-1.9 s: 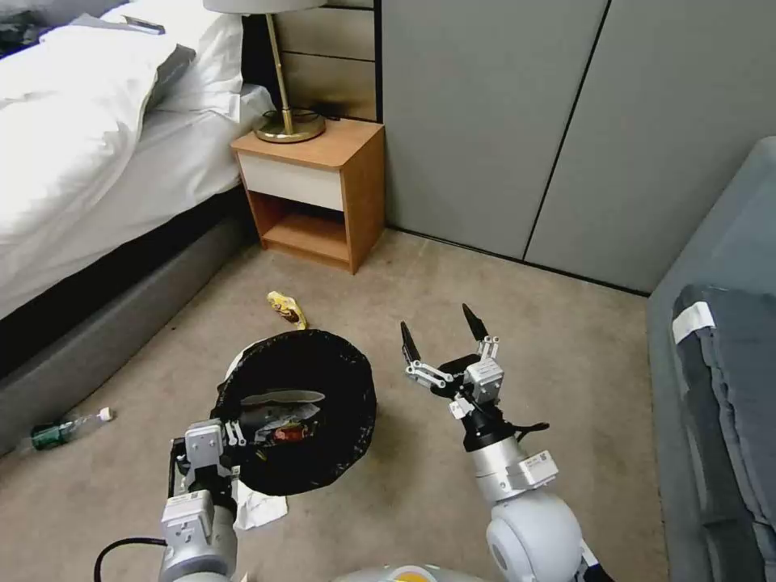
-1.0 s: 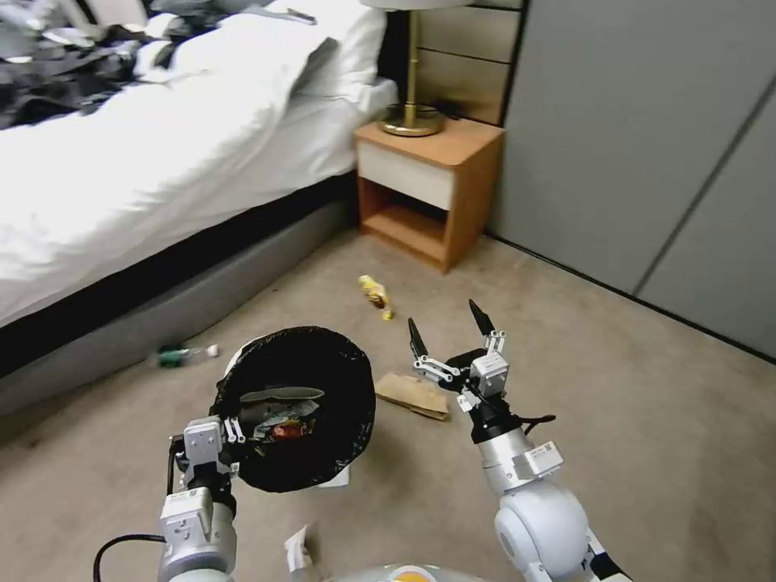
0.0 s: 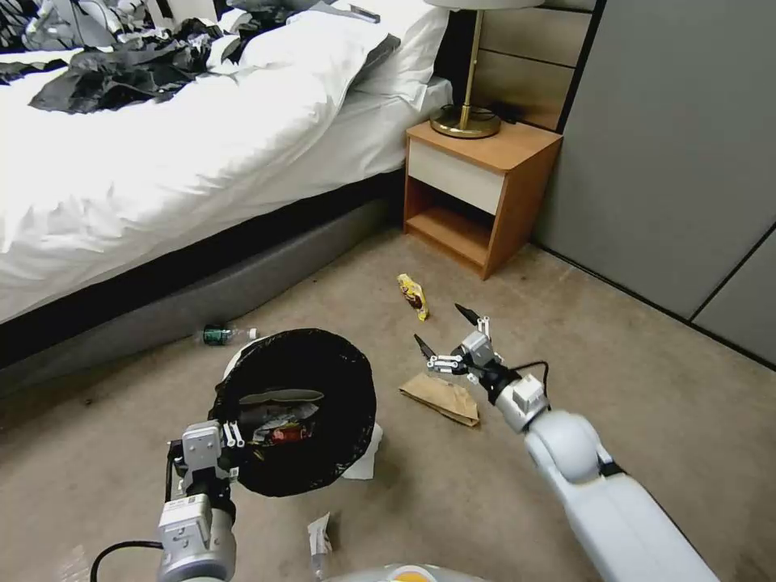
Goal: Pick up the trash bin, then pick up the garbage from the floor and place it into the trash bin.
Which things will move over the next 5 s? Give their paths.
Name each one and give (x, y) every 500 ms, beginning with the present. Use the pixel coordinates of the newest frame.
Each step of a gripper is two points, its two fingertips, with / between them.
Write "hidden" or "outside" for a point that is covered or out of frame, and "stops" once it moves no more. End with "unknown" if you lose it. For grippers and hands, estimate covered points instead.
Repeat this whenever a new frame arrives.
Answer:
brown paper bag: (440, 399) (440, 399) (440, 399) (440, 399) (440, 397) (438, 394) (434, 388) (405, 321) (332, 309) (274, 373) (283, 404)
robot's left gripper: (221, 397)/(221, 397) (221, 399)/(221, 399) (221, 400)/(222, 400) (224, 399)/(224, 399) (223, 400)/(224, 400) (223, 400)/(224, 400) (223, 400)/(223, 400) (226, 401)/(226, 401) (234, 403)/(234, 403) (236, 402)/(237, 402) (235, 396)/(235, 396)
robot's right gripper: (456, 306)/(417, 336) (446, 323)/(416, 351) (450, 341)/(422, 365) (460, 368)/(430, 389) (461, 390)/(433, 411) (458, 392)/(444, 402) (451, 394)/(451, 394) (435, 334)/(435, 334) (366, 287)/(366, 287) (307, 379)/(307, 379) (316, 406)/(314, 409)

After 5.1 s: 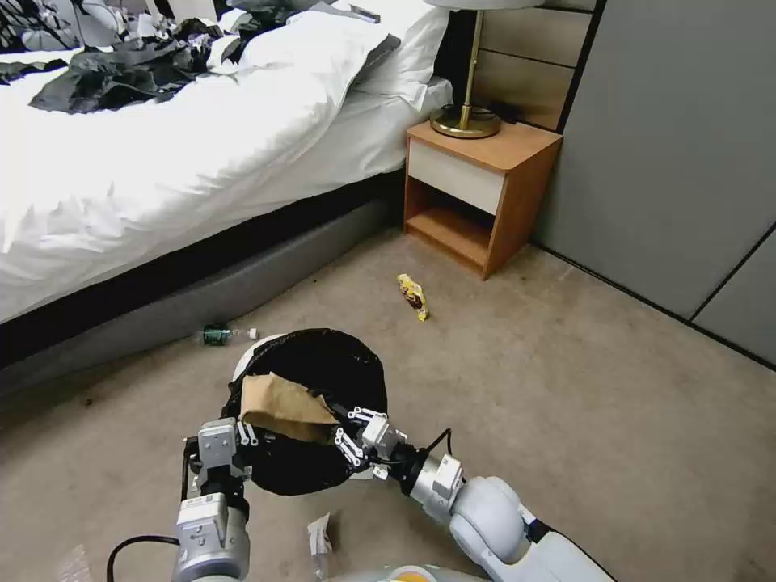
brown paper bag: (287, 407) (310, 404) (319, 402) (314, 402) stops
white crumpled tissue: (355, 450) (355, 450) (355, 450) (355, 450) (355, 450) (360, 449) (387, 448) (434, 452) (453, 455) stops
clear and white plastic wrapper: (320, 546) (320, 546) (320, 546) (320, 546) (320, 546) (324, 544) (346, 538) (385, 532) (400, 531) stops
robot's left gripper: (234, 395)/(234, 395) (232, 391)/(233, 391) (233, 392)/(234, 392) (225, 398)/(226, 398) (218, 395)/(219, 395) stops
robot's right gripper: (320, 405)/(315, 412) (340, 396)/(313, 436) (369, 362)/(324, 400) (430, 268)/(369, 307) (494, 301)/(436, 321) (483, 302)/(426, 322) (488, 299)/(431, 318) (479, 309)/(424, 330) (460, 360)/(416, 377) (485, 420)/(447, 435) (482, 436)/(446, 451)

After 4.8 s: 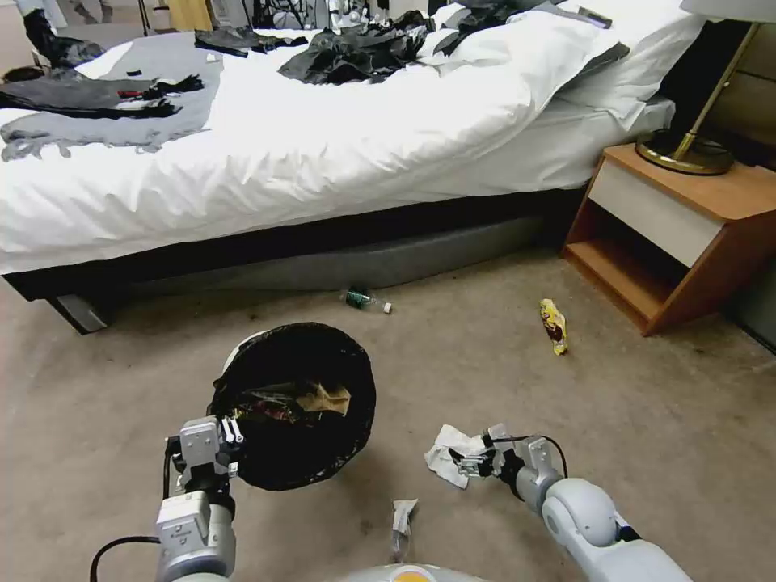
white crumpled tissue: (455, 456) (455, 456) (457, 457) (457, 456) (457, 454) (446, 433) (406, 365) (350, 356) (322, 387) (313, 406) (304, 426)
robot's right gripper: (487, 436)/(451, 451) (471, 433)/(436, 449) (475, 442)/(440, 457) (469, 448)/(448, 458) (463, 448)/(454, 452) (450, 432)/(450, 432) (416, 356)/(416, 356) (355, 338)/(355, 338) (326, 387)/(326, 388) (322, 383)/(314, 391) (334, 377)/(302, 414)

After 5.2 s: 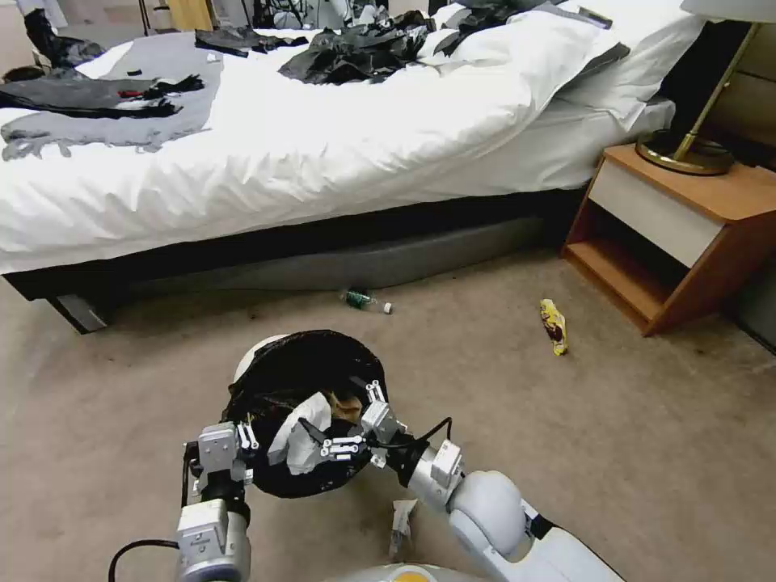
trash bin with black liner: (307, 413) (307, 412) (307, 411) (306, 412) (305, 412) (303, 411) (299, 407) (294, 410) (290, 414) stops
brown paper bag: (324, 409) (323, 407) (322, 406) (320, 408) (319, 409) (317, 408) (313, 404) (308, 406) (304, 410) stops
white crumpled tissue: (301, 434) (311, 431) (323, 427) (337, 415) (348, 406) (350, 406) (347, 393) (341, 395) (337, 398) stops
robot's left gripper: (234, 397)/(235, 397) (235, 396)/(235, 396) (234, 396)/(234, 396) (233, 396)/(233, 396) (234, 396)/(234, 396) (231, 396)/(232, 396) (226, 394)/(227, 394) (224, 398)/(224, 398) (219, 402)/(219, 402) stops
robot's right gripper: (341, 376)/(301, 422) (352, 376)/(312, 425) (376, 366)/(334, 406) (385, 352)/(340, 390) (396, 347)/(350, 383) (407, 354)/(364, 387) (423, 356)/(380, 389) (421, 352)/(376, 390) (452, 336)/(393, 366) (493, 361)/(432, 385) (501, 364)/(441, 385)

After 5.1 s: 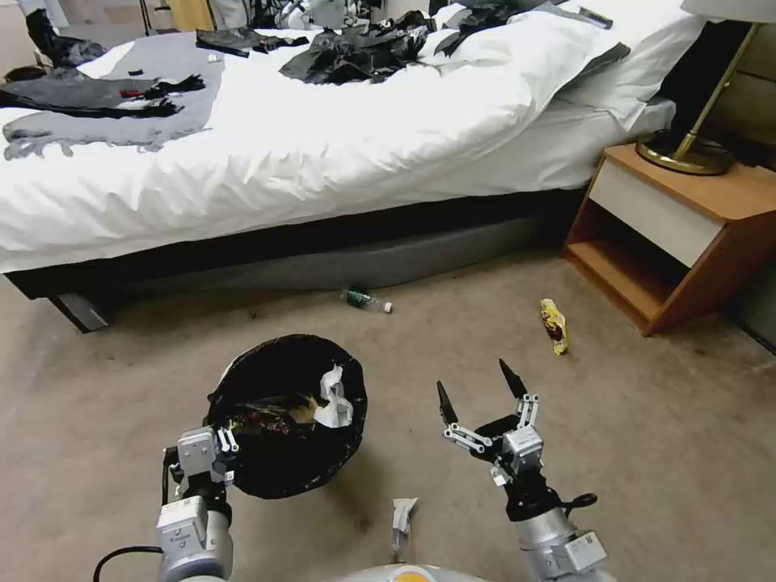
clear and white plastic wrapper: (401, 530) (405, 505) (406, 500) (406, 500) (406, 500) (406, 500) (409, 502) (415, 510) (416, 514) (413, 515) (416, 509)
robot's right gripper: (500, 363)/(440, 385) (500, 359)/(440, 381) (496, 346)/(437, 369) (461, 349)/(411, 361) (445, 428)/(402, 444) (436, 452)/(395, 468) (419, 462)/(379, 476) (421, 476)/(381, 489) (429, 489)/(388, 501) (425, 489)/(401, 497) (413, 486)/(412, 487)

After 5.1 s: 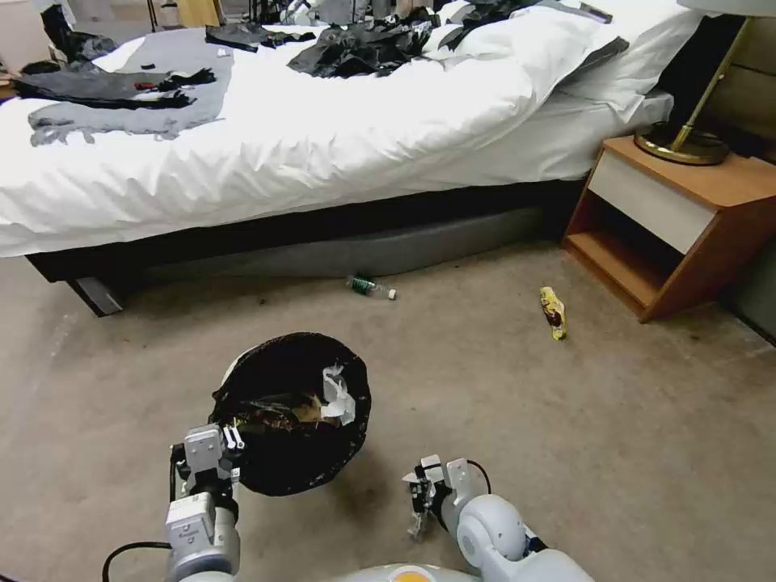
trash bin with black liner: (292, 413) (294, 417) (297, 420) (302, 423) stops
brown paper bag: (306, 411) (308, 414) (312, 418) (316, 420) (318, 421) stops
white crumpled tissue: (338, 397) (340, 400) (342, 404) (346, 408) stops
clear and white plastic wrapper: (417, 507) (409, 400) (387, 303) (342, 330) (319, 387) (299, 405) (300, 430) (302, 436) stops
robot's left gripper: (220, 402)/(220, 402) (221, 404)/(221, 404) (228, 406)/(228, 406) (233, 408)/(233, 408) stops
robot's right gripper: (413, 485)/(413, 485) (415, 410)/(415, 410) (386, 265)/(386, 265) (327, 320)/(327, 320) (306, 370)/(306, 370) (296, 371)/(285, 384) (315, 360)/(280, 403) (325, 356)/(281, 411) (369, 279)/(308, 327) (485, 296)/(420, 315) (510, 331)/(448, 343)

